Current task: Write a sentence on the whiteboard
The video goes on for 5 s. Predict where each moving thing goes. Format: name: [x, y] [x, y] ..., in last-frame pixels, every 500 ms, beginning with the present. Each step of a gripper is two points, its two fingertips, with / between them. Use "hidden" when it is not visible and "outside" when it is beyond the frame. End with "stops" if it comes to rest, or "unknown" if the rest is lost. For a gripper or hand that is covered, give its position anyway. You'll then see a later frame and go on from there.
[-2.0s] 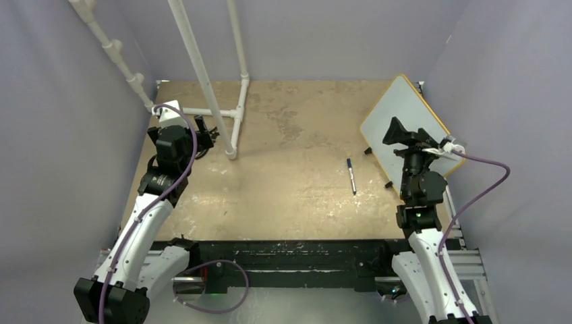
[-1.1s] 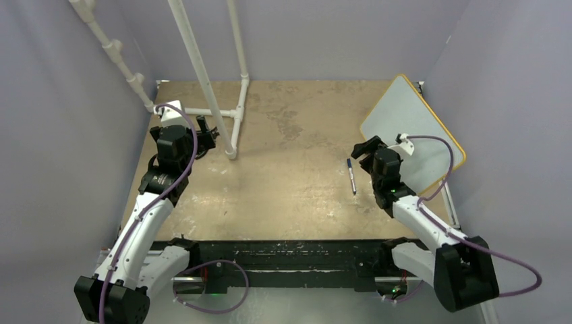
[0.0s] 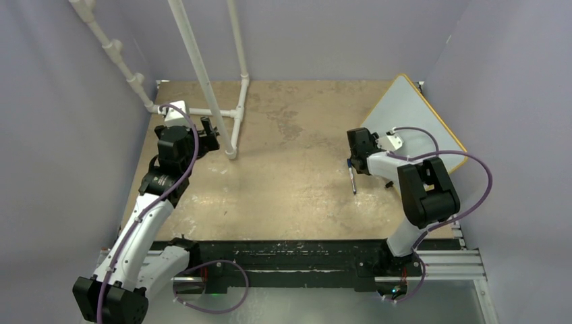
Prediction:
yellow-framed whiteboard: [412, 138] [412, 138] [412, 138] [412, 138] [397, 134] [373, 126] [340, 130] [310, 141] [290, 153] [284, 159] [282, 159]
white marker pen: [351, 177] [351, 177] [351, 177] [351, 177] [351, 177] [350, 177] hidden [330, 190] [322, 195] stops
robot's left gripper: [183, 136]/[213, 131] [186, 136]/[216, 132] [187, 136]/[217, 132] [187, 136]/[217, 132] [188, 136]/[218, 132] [188, 137]/[218, 133] [189, 137]/[219, 133] [191, 138]/[220, 134] [191, 138]/[221, 135] [177, 137]/[208, 131] [171, 138]/[202, 130]
robot's right gripper: [365, 148]/[372, 158] [366, 148]/[372, 157] [367, 151]/[369, 155] [367, 153]/[367, 153] [353, 155]/[353, 155] [331, 155]/[331, 155] [308, 166]/[309, 166] [289, 183]/[289, 183] [278, 201]/[278, 201] [270, 207]/[281, 199] [276, 209]/[291, 200]

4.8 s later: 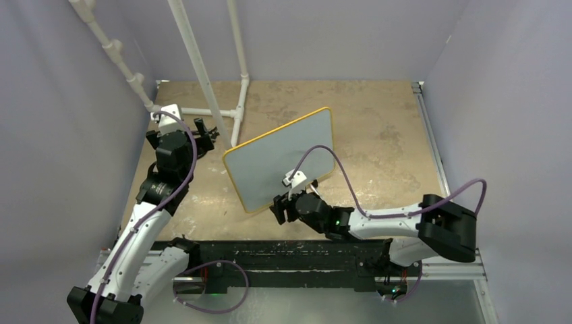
white marker pen: [319, 197] hidden hidden hidden hidden hidden hidden [309, 202] [308, 216] [303, 222] [297, 223]
blue marker cap: hidden hidden hidden hidden hidden hidden hidden hidden [300, 202] [288, 210] [279, 212]
robot's left gripper: [172, 138]/[203, 130] [171, 139]/[202, 130] [173, 138]/[204, 131] [173, 138]/[204, 131] [173, 138]/[204, 131] [173, 138]/[204, 131] [174, 138]/[205, 131] [175, 137]/[206, 131] [194, 105]/[226, 111] [268, 148]/[279, 174] [281, 195]/[281, 221]
robot's right gripper: [270, 207]/[284, 196] [298, 208]/[313, 204] [312, 195]/[323, 194] [306, 198]/[314, 197] [310, 194]/[319, 193] [311, 196]/[321, 195] [307, 197]/[312, 196] [310, 211]/[310, 211] [310, 215]/[310, 215] [311, 223]/[311, 223] [305, 226]/[305, 226]

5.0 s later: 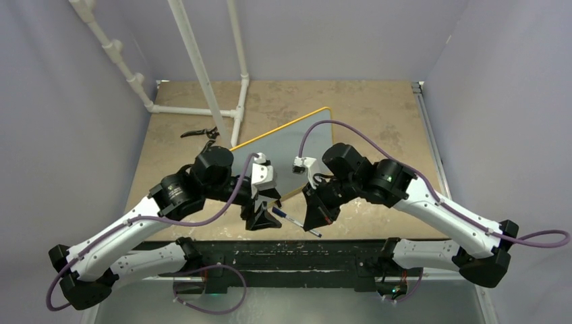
white marker pen: [297, 223] [299, 226] [296, 223] [303, 202] [305, 185] [306, 184] [332, 172] [355, 159] [360, 155] [362, 158] [365, 149]
blue marker cap: [279, 212] [281, 217] [278, 222] [285, 208] [290, 195] [292, 194] hidden hidden hidden hidden [323, 217]
robot's left gripper: [282, 199]/[282, 224] [286, 214]/[285, 236] [285, 225]/[285, 229] [293, 207]/[294, 211] [297, 196]/[298, 200] [299, 196]/[300, 200] [296, 202]/[297, 206] [306, 207]/[307, 210] [322, 219]/[324, 222] [323, 205]/[329, 213] [321, 188]/[335, 202]
robot's right gripper: [305, 226]/[305, 225] [305, 227]/[305, 227] [301, 224]/[305, 217] [303, 194]/[315, 182] [302, 182]/[307, 175] [300, 180]/[301, 180] [320, 172]/[320, 172] [348, 147]/[348, 147] [357, 148]/[358, 148] [357, 151]/[358, 151] [361, 143]/[362, 143]

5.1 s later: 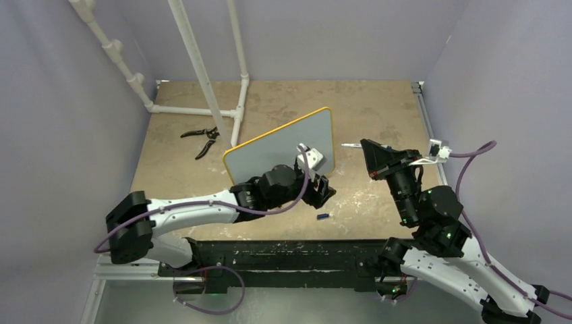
white marker pen: [366, 146] [355, 139] [343, 144] [322, 148] [296, 149] [292, 150] [296, 156] [296, 179] [298, 182] stops
robot's left gripper: [322, 177]/[335, 191] [308, 135]/[323, 148] [238, 109]/[257, 118] [230, 125]/[247, 132] [267, 133]/[275, 149] [289, 160]/[289, 171] [287, 169]/[287, 172] [283, 190]/[283, 193] [284, 197]/[284, 200] [285, 197]/[284, 200] [284, 172]/[287, 191]
robot's right gripper: [363, 138]/[364, 138] [350, 130]/[351, 130] [344, 134]/[345, 134] [317, 144]/[317, 144] [290, 144]/[291, 143] [284, 146]/[285, 145] [280, 165]/[287, 152] [284, 187]/[292, 166] [282, 193]/[286, 182] [283, 190]/[284, 187] [289, 184]/[290, 183]

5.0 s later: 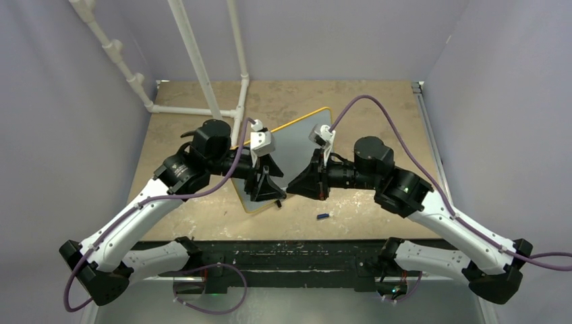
white marker pen: [299, 186] [303, 176] [295, 176] [277, 177] [261, 179] [256, 173] stops
robot's left gripper: [285, 176]/[286, 194] [253, 119]/[269, 132] [209, 131]/[230, 134] [218, 150]/[231, 153] [227, 158]/[231, 160] stops
robot's right gripper: [287, 186]/[288, 185] [304, 174]/[304, 173] [300, 173]/[301, 171] [275, 179]/[276, 178] [259, 178]/[260, 177] [255, 172]/[256, 171] [253, 170]/[254, 169] [251, 169]/[252, 169] [255, 167]/[256, 166] [259, 167]/[260, 166] [254, 172]/[256, 171]

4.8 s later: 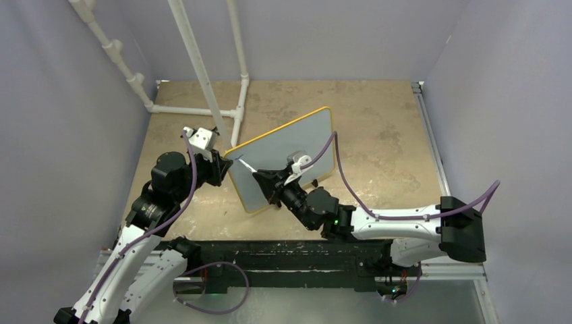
white marker pen: [256, 172] [256, 172] [255, 176] [254, 180] [253, 183] [256, 180] [259, 177] stops
robot's right gripper: [255, 171]/[256, 170] [254, 171]/[255, 170] [254, 171]/[255, 170] [254, 176]/[255, 176] [250, 181]/[251, 180] [255, 175]/[256, 174] [258, 175]/[259, 174] stops

